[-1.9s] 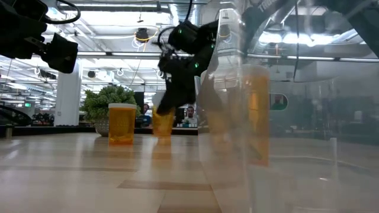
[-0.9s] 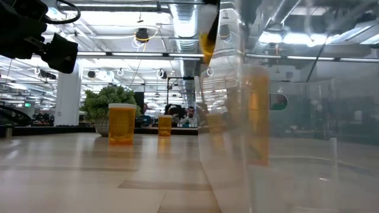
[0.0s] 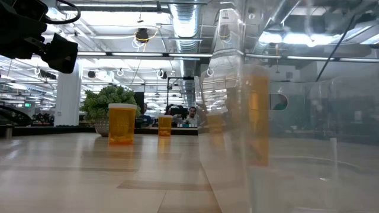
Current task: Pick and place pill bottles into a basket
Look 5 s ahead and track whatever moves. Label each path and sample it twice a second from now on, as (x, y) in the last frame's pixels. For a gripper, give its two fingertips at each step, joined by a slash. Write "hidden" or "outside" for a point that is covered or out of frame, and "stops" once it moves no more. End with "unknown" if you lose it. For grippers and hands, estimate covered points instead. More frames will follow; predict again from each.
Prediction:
amber pill bottle with white cap: hidden hidden hidden (304, 53) (286, 75) (276, 85) (274, 98) (272, 109) (273, 114) (273, 118) (274, 118)
amber pill bottle with white cap: (250, 115) (250, 115) (250, 115) (250, 115) (249, 115) (242, 115) (237, 116) stops
robot's right gripper: outside outside outside (297, 50)/(288, 64) (270, 69)/(264, 78) (266, 77)/(261, 84) (266, 106)/(259, 110) (262, 110)/(256, 113) (263, 103)/(253, 107) (270, 88)/(253, 96) (269, 63)/(251, 75)

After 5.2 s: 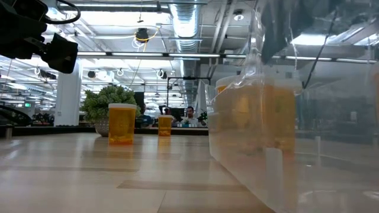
robot's right gripper: (272, 50)/(254, 64) (314, 31)/(290, 46) (313, 71)/(300, 75) (290, 72)/(280, 75) (281, 74)/(272, 77) (269, 72)/(262, 76) (179, 6)/(181, 15) (147, 32)/(152, 38) (149, 40)/(153, 45) (145, 32)/(149, 38) (142, 18)/(145, 25)

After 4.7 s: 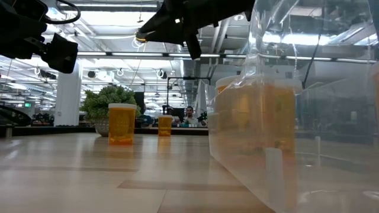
robot's right gripper: (143, 28)/(147, 34) (139, 11)/(143, 18) (142, 13)/(145, 20) (163, 52)/(167, 56) (176, 80)/(180, 82) (171, 80)/(182, 84) (167, 105)/(181, 104) (162, 102)/(176, 101) (162, 95)/(177, 98) (160, 89)/(174, 92) (165, 92)/(178, 96)

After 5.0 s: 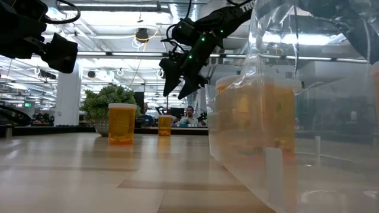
robot's right gripper: (165, 92)/(178, 96) (151, 64)/(162, 71) (178, 42)/(185, 54) (232, 19)/(229, 39) outside/(266, 20) outside/(288, 14) outside/(300, 15) outside/(301, 23) (325, 14)/(301, 39) (327, 30)/(302, 54) (326, 31)/(302, 54)

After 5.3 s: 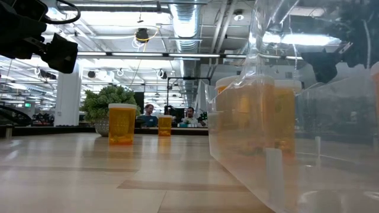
robot's left gripper: (74, 45)/(44, 28) (74, 45)/(44, 28) (77, 45)/(49, 30) (70, 44)/(40, 21) (83, 53)/(64, 33) (112, 60)/(114, 56) (148, 84)/(160, 81) (162, 98)/(175, 98) (155, 101)/(173, 99) (159, 102)/(177, 98) (157, 107)/(174, 103)

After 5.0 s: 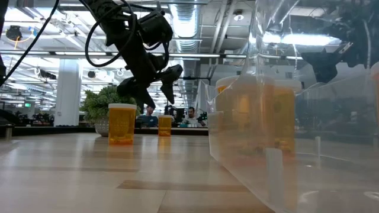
amber pill bottle with white cap: (165, 125) (165, 125) (165, 125) (165, 125) (165, 125) (165, 125) (167, 125) (169, 125) (173, 126) (176, 126) (179, 126)
robot's left gripper: (157, 107)/(174, 103) (159, 116)/(177, 113) (155, 115)/(174, 114) (157, 119)/(176, 117) (158, 117)/(176, 116) (160, 116)/(178, 115) (160, 136)/(176, 136) (164, 127)/(179, 126) (167, 127)/(177, 127) (173, 126)/(182, 125) (171, 124)/(186, 122)

